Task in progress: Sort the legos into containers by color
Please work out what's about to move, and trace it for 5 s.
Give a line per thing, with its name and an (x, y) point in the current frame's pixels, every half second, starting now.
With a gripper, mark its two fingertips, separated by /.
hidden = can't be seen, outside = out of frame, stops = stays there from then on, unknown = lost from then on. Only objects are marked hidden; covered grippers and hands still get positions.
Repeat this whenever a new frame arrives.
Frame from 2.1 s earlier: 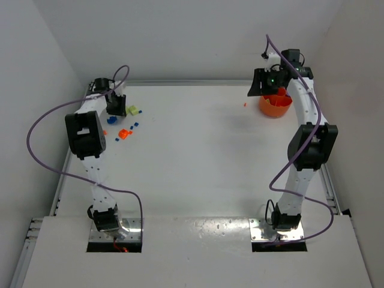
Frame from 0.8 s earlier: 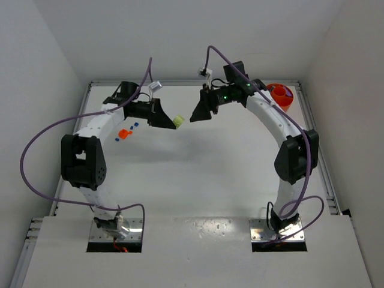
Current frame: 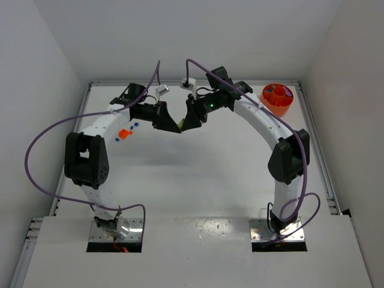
flat lime green lego: (181, 124) (182, 124) (236, 105) (265, 91) (267, 94) (268, 97) stops
robot's left gripper: (180, 130)/(180, 131) (179, 130)/(180, 131) (153, 109)/(165, 115) (151, 104)/(166, 109) (153, 106)/(167, 110) (153, 106)/(167, 111) (151, 106)/(166, 110) (120, 96)/(138, 100) (121, 104)/(139, 101) (126, 111)/(140, 105) (126, 111)/(138, 105)
robot's right gripper: (182, 129)/(183, 126) (183, 128)/(184, 126) (247, 103)/(250, 102) (264, 90)/(268, 89) (268, 90)/(271, 90) (269, 95)/(272, 95) (269, 94)/(275, 94) (263, 81)/(270, 80) (256, 90)/(263, 89) (254, 93)/(261, 92) (254, 93)/(260, 92)

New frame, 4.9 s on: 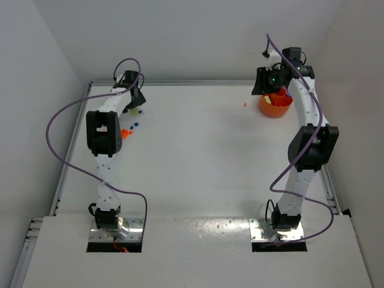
square lime green lego: (134, 110) (134, 110) (132, 116) (145, 103) (160, 105) (169, 107) (170, 107) (171, 107) hidden (184, 108) (228, 104)
robot's left gripper: (126, 111)/(138, 105) (127, 112)/(135, 108) (128, 114)/(133, 110) (142, 101)/(145, 95) (162, 104)/(164, 98) (170, 107)/(171, 100) (172, 107)/(172, 100) (172, 107)/(173, 100) (174, 107)/(174, 100) (166, 118)/(169, 99) (143, 87)/(159, 83)
robot's right gripper: (254, 93)/(260, 92) (254, 93)/(260, 92) (241, 110)/(247, 110) (212, 107)/(217, 105) (179, 100)/(185, 98) (166, 103)/(174, 101) (167, 102)/(176, 100) (168, 105)/(177, 103) (172, 105)/(175, 105) (188, 112)/(191, 111) (251, 98)/(254, 97)

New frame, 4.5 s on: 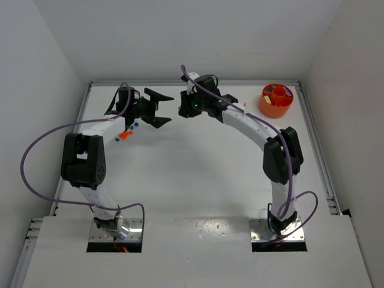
square lime green lego: (181, 109) (225, 104) (269, 100) (270, 99) (271, 98) (272, 98) (273, 100) (274, 100) (274, 100) hidden hidden
robot's left gripper: (169, 117)/(171, 98) (144, 91)/(159, 84) (137, 85)/(156, 87) (140, 89)/(158, 91) (140, 89)/(158, 90) (141, 89)/(159, 90) (141, 89)/(159, 90) (137, 88)/(155, 89) (113, 103)/(131, 104) (95, 108)/(111, 110) (106, 116)/(120, 119)
robot's right gripper: (182, 111)/(185, 110) (245, 99)/(248, 98) (270, 98)/(273, 98) (271, 95)/(274, 95) (271, 98)/(274, 97) (272, 96)/(276, 95) (271, 97)/(277, 96) (275, 87)/(281, 86) (267, 100)/(280, 98) (252, 114)/(265, 113) (250, 113)/(262, 112)

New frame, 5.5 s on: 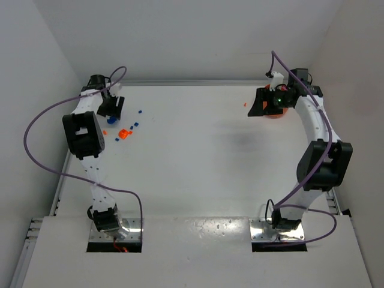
large blue lego: (112, 120) (112, 120) (113, 120) (134, 124) (162, 128) (190, 133) (199, 137) (200, 137) (202, 136) (221, 118) (270, 99)
robot's left gripper: (106, 116)/(119, 119) (109, 119)/(117, 121) (111, 119)/(117, 121) (125, 120)/(130, 121) (166, 122)/(169, 126) (189, 130)/(191, 136) (196, 135)/(198, 142) (197, 136)/(199, 142) (197, 134)/(199, 141) (179, 117)/(190, 134) (148, 101)/(169, 106)
robot's right gripper: (249, 114)/(261, 113) (249, 115)/(261, 114) (249, 115)/(261, 114) (246, 116)/(256, 115) (231, 116)/(235, 120) (212, 122)/(214, 129) (202, 129)/(203, 136) (196, 134)/(197, 138) (197, 135)/(198, 137) (218, 116)/(220, 116) (271, 91)/(275, 92)

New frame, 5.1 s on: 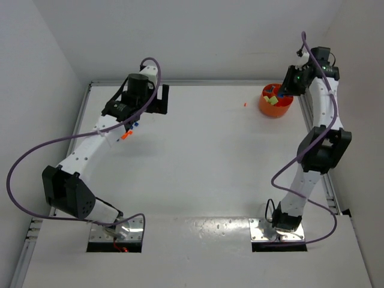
large blue lego: (281, 94) (285, 101) (287, 99) (287, 99) hidden hidden hidden hidden hidden hidden hidden
robot's left gripper: (143, 99)/(165, 103) (140, 100)/(162, 103) (140, 98)/(162, 101) (139, 98)/(161, 101) (137, 98)/(159, 100) (136, 99)/(157, 101) (133, 101)/(153, 109) (135, 113)/(149, 119) (137, 103)/(148, 106) (130, 102)/(142, 105) (134, 108)/(139, 110)
robot's right gripper: (279, 92)/(283, 93) (286, 98)/(289, 100) (285, 99)/(288, 101) (286, 98)/(288, 101) (284, 97)/(289, 101) (280, 94)/(287, 99) (286, 89)/(304, 88) (260, 121)/(271, 118) (247, 120)/(258, 117) (242, 124)/(252, 121) (240, 126)/(249, 122)

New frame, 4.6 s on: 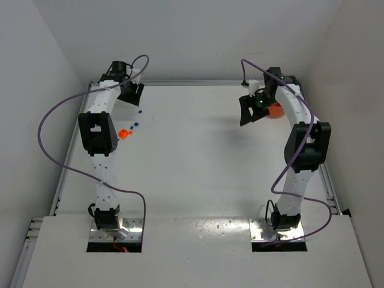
robot's left gripper: (128, 101)/(139, 105) (135, 108)/(140, 110) (136, 108)/(142, 112) (137, 110)/(143, 113) (140, 110)/(143, 112) (146, 111)/(149, 113) (143, 110)/(149, 113) (140, 109)/(145, 112) (138, 111)/(143, 114) stops
robot's right gripper: (242, 125)/(251, 121) (239, 127)/(249, 122) (237, 128)/(246, 123) (235, 128)/(244, 123) stops

